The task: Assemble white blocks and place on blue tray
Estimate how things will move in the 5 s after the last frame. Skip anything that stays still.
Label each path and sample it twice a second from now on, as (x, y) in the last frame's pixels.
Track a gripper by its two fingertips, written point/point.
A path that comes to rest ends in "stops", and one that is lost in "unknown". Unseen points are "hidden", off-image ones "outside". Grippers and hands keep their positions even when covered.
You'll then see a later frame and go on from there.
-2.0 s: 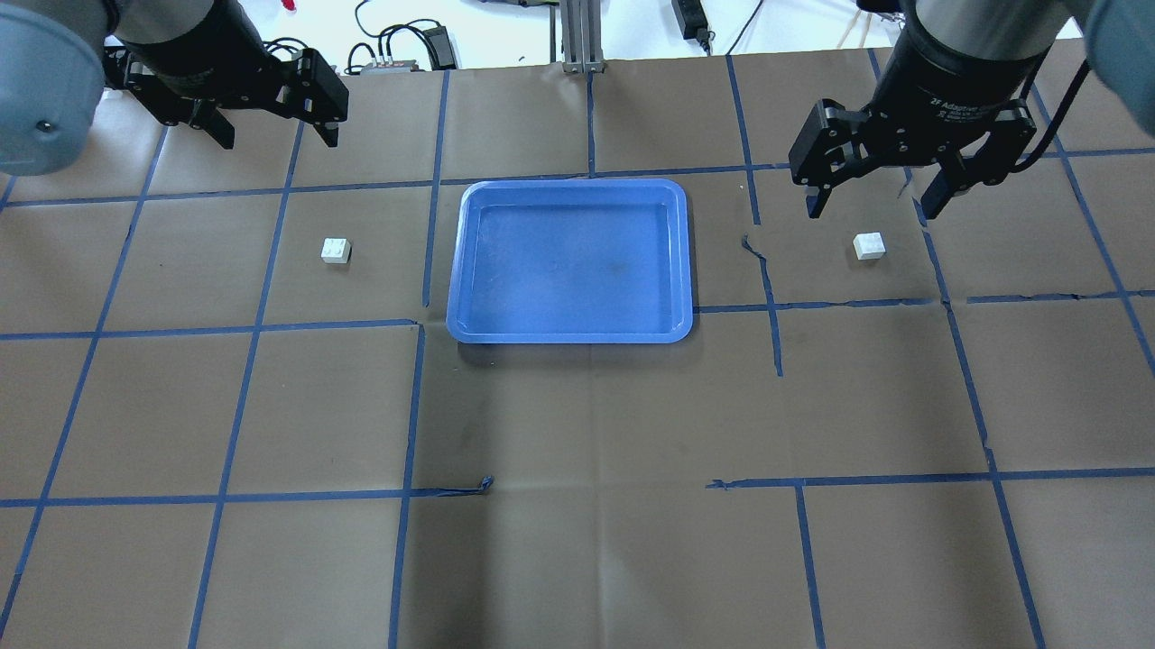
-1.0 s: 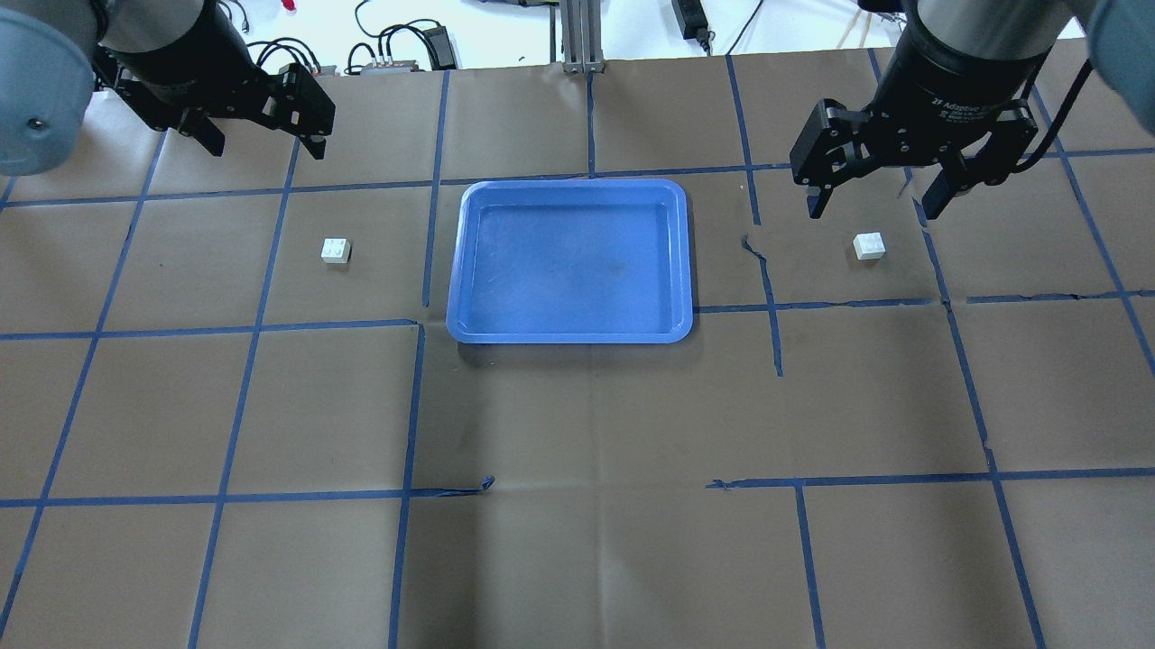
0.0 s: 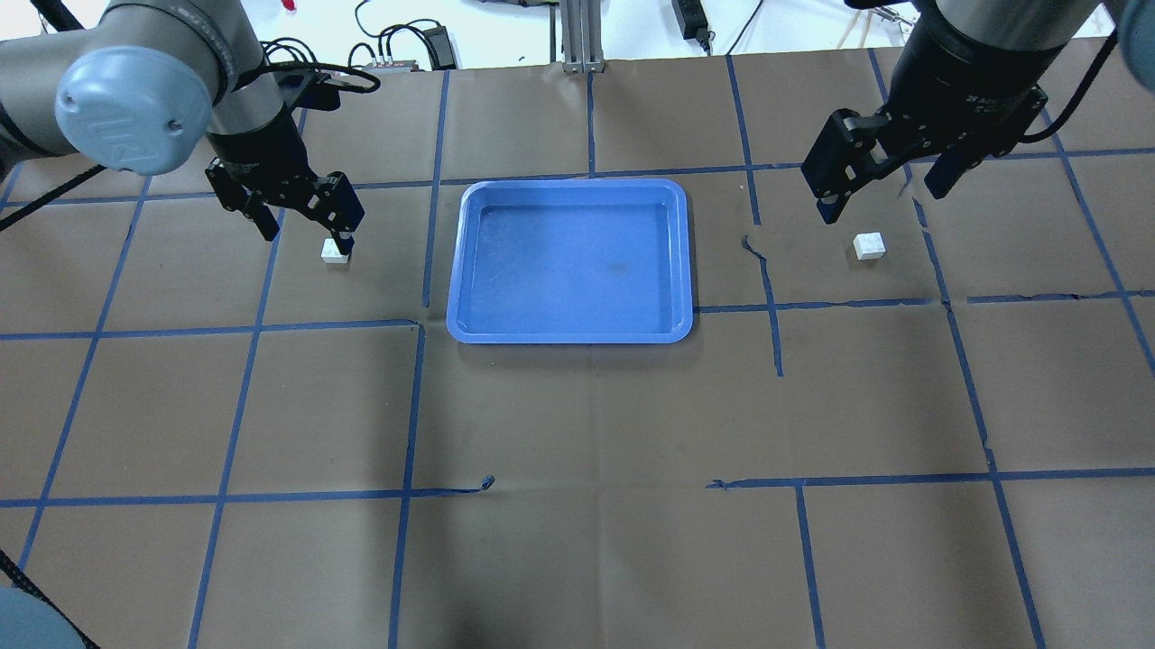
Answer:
white block: (336, 251) (336, 251) (336, 251) (336, 251) (336, 251) (336, 251) (336, 251) (336, 251) (336, 243) (370, 227) (455, 234)
robot's left gripper: (277, 236)/(346, 248) (306, 249)/(359, 270) (304, 230)/(331, 269) (326, 222)/(327, 268) (344, 219)/(336, 265) (341, 222)/(333, 268) (332, 229)/(325, 268) (331, 232)/(326, 265) (328, 237)/(325, 256) (358, 213)/(355, 233) (458, 229)/(457, 250)
robot's right gripper: (827, 214)/(926, 192) (861, 229)/(938, 176) (919, 234)/(944, 160) (1012, 221)/(986, 148) (1061, 206)/(1025, 136) (1026, 202)/(996, 138) (934, 220)/(917, 163) (896, 249)/(880, 195) (885, 268)/(868, 215) (881, 273)/(865, 225) (873, 259)/(867, 239)

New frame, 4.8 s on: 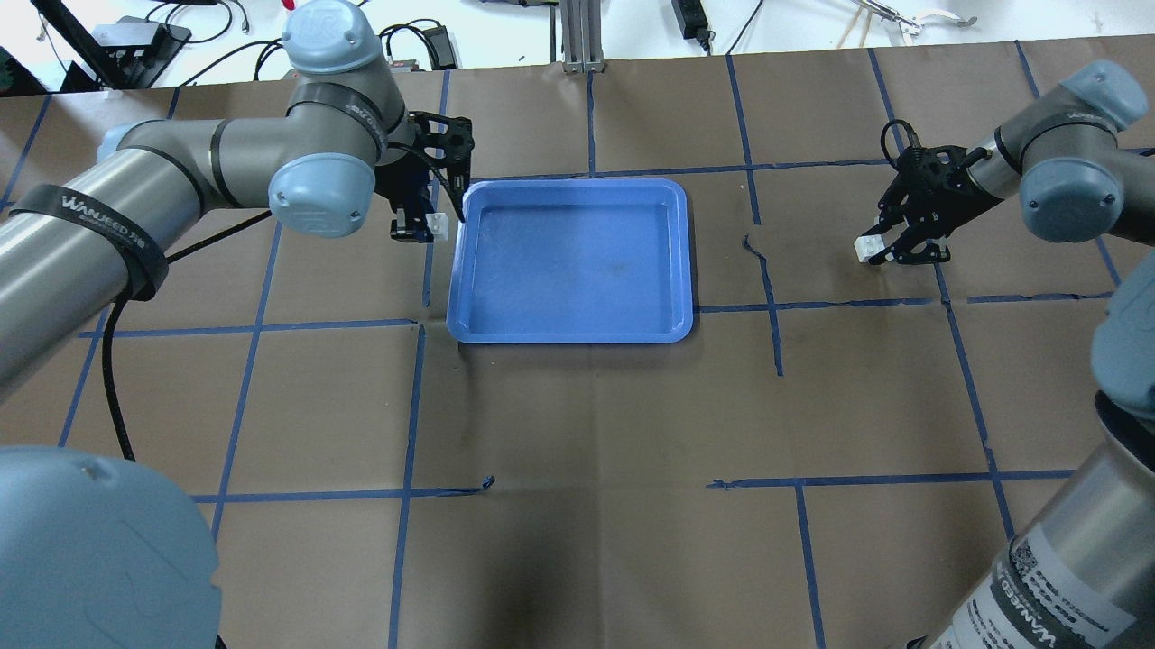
white block: (435, 225) (494, 252) (542, 270) (559, 272) stops
white block: (868, 247) (878, 226) (871, 208) (836, 203) (811, 213) (785, 221) (745, 221) (691, 224) (637, 242) (614, 258) (606, 263)
robot's left gripper: (427, 218)/(426, 239) (499, 247)/(500, 267) (533, 263)/(535, 283) (552, 260)/(554, 280) (556, 263)/(558, 283) (556, 241)/(562, 288) (528, 209)/(538, 264) (431, 169)/(460, 226) (327, 162)/(391, 203) (263, 168)/(352, 186) (234, 191)/(332, 186)
robot's right gripper: (874, 261)/(866, 239) (878, 250)/(872, 229) (879, 217)/(873, 195) (837, 217)/(832, 194) (813, 226)/(809, 204) (786, 234)/(783, 212) (746, 234)/(745, 211) (689, 238)/(691, 215) (636, 254)/(639, 233) (614, 271)/(616, 249) (606, 275)/(608, 254)

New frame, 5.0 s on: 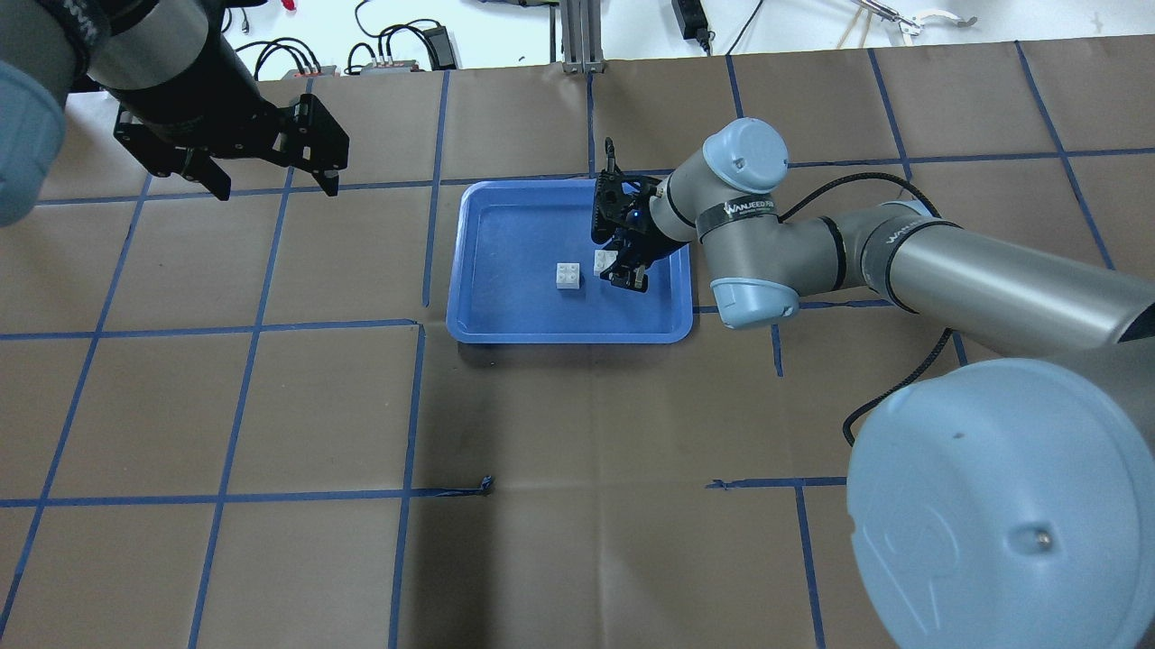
robot's right gripper: (606, 275)/(608, 254) (595, 283)/(597, 262) (591, 287)/(593, 265) (591, 288)/(593, 266) (591, 288)/(593, 267) (589, 291)/(592, 266) (589, 296)/(594, 259) (594, 298)/(602, 244) (624, 295)/(634, 239) (727, 277)/(746, 220) (795, 243)/(852, 199)

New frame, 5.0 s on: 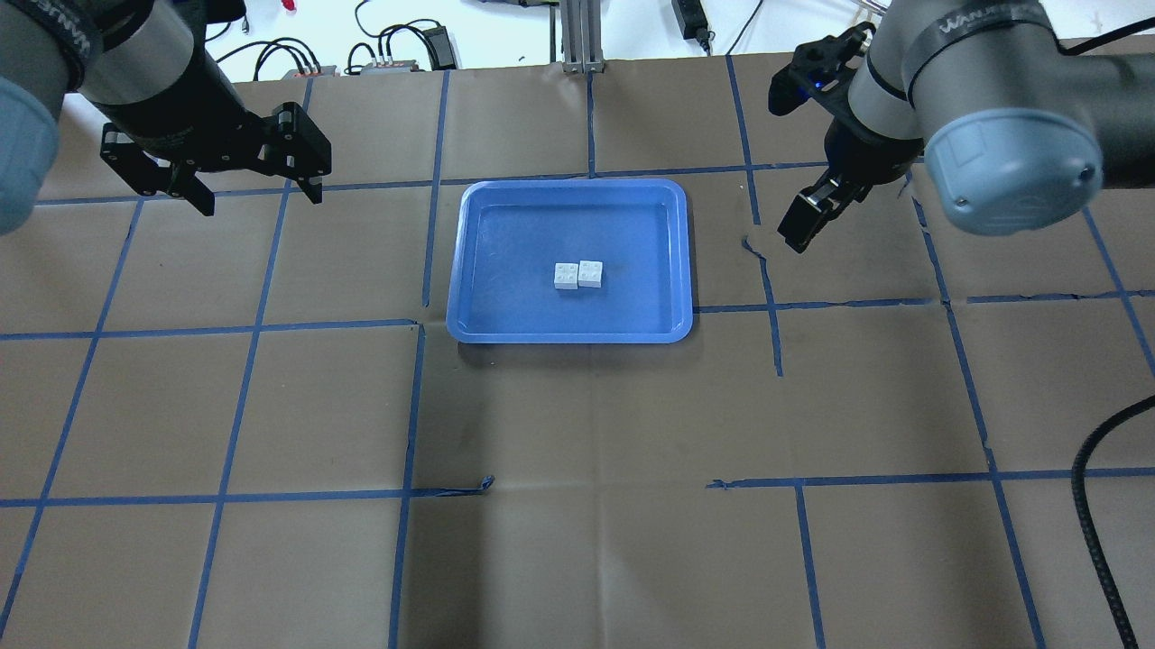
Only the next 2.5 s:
robot's right gripper: (795, 243)/(852, 199) (823, 202)/(912, 181) (824, 180)/(929, 183) (815, 208)/(918, 220) stops

